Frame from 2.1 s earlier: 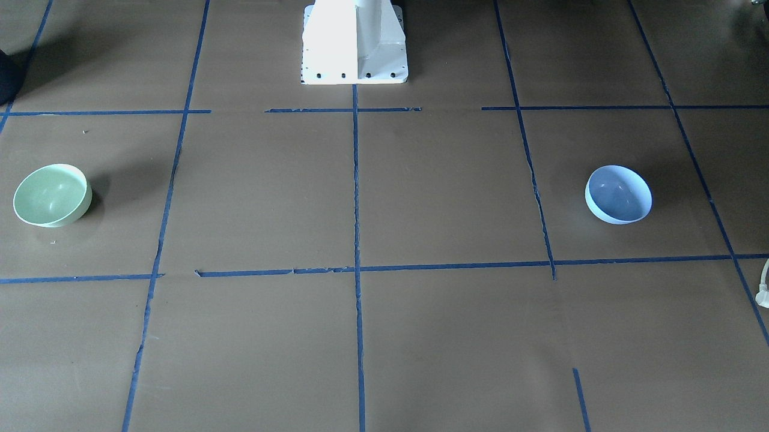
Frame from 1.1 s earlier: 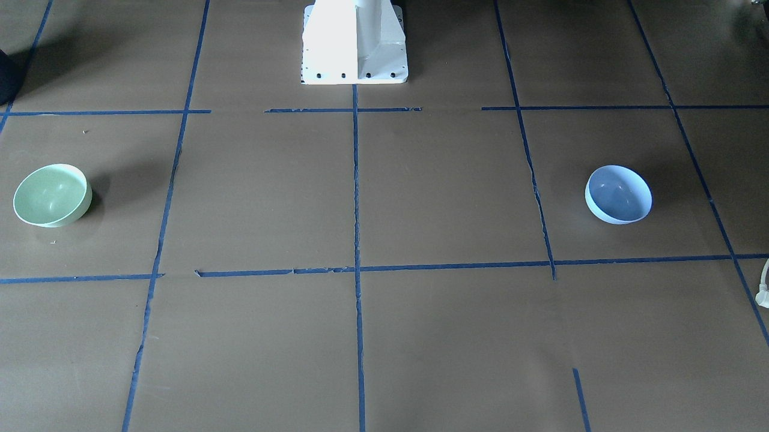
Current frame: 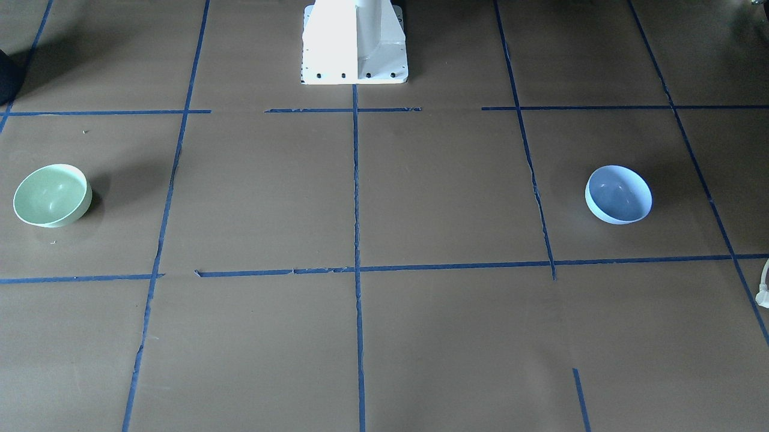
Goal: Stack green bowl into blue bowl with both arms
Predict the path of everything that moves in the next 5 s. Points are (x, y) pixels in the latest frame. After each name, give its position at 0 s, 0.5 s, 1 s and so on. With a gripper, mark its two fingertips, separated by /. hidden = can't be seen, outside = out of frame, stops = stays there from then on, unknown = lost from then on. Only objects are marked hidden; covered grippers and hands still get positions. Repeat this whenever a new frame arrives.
blue bowl: (618, 194) (618, 194) (618, 194) (618, 194) (615, 183) (529, 192) (424, 204) (357, 188) (353, 192) stops
robot's left gripper: outside (735, 174)/(695, 167) (671, 190)/(637, 190) (642, 192)/(618, 192) (630, 183)/(628, 183) (592, 195)/(590, 195) (444, 198)/(442, 199) (382, 185)/(381, 185) (388, 180)/(372, 182) (432, 175)/(393, 181) (492, 167)/(449, 172)
robot's right gripper: outside outside outside outside outside outside outside outside outside outside (0, 181)/outside

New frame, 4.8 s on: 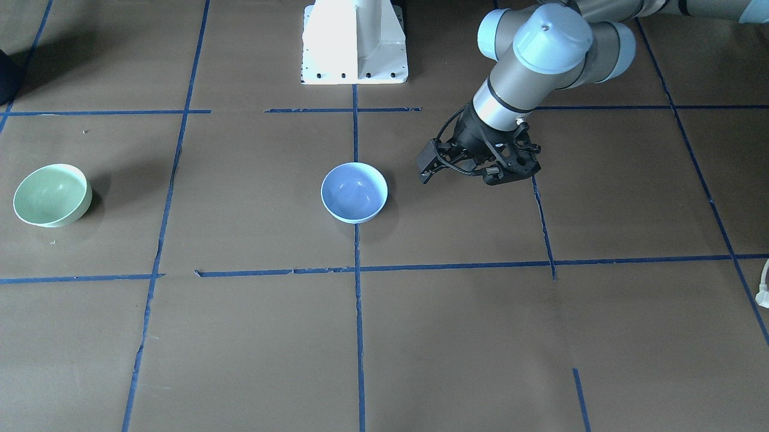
green bowl: (53, 196) (53, 196) (53, 196) (64, 193) (87, 189) (126, 184) (215, 181) (301, 171) (327, 173) (351, 175) (352, 182)
robot's left gripper: (463, 172)/(423, 179) (526, 164)/(481, 165) (557, 167)/(511, 167) (581, 171)/(534, 169) (594, 173)/(547, 172) (608, 179)/(561, 182) (632, 189)/(584, 192) (688, 195)/(636, 194) (716, 200)/(663, 198) stops
robot's right gripper: outside (29, 185)/outside (34, 189)/(1, 185) (40, 190)/(29, 189) (51, 186)/(49, 186) (103, 187)/(101, 187) (195, 183)/(194, 184) (276, 173)/(274, 173) (312, 176)/(310, 176) (323, 178)/(321, 178) (327, 180)/(324, 180)

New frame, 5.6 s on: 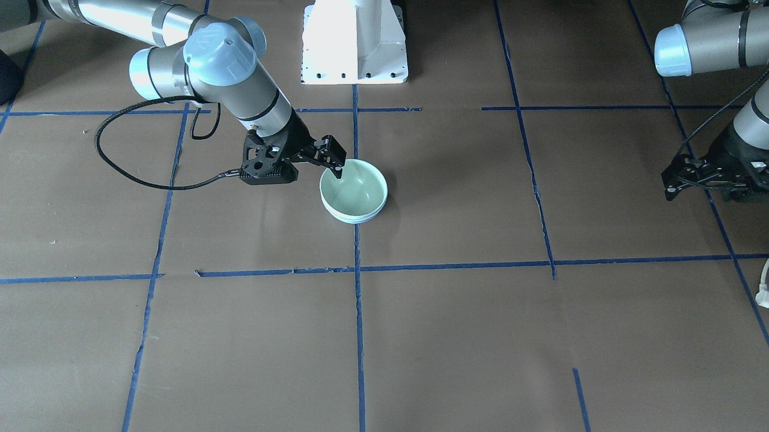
robot's left gripper: (720, 198)/(668, 197) (741, 196)/(687, 193) outside/(737, 174) outside/(768, 163) outside outside outside outside stops
robot's right gripper: (337, 176)/(298, 178) (269, 187)/(224, 188) (141, 205)/(87, 211) outside outside outside outside outside stops

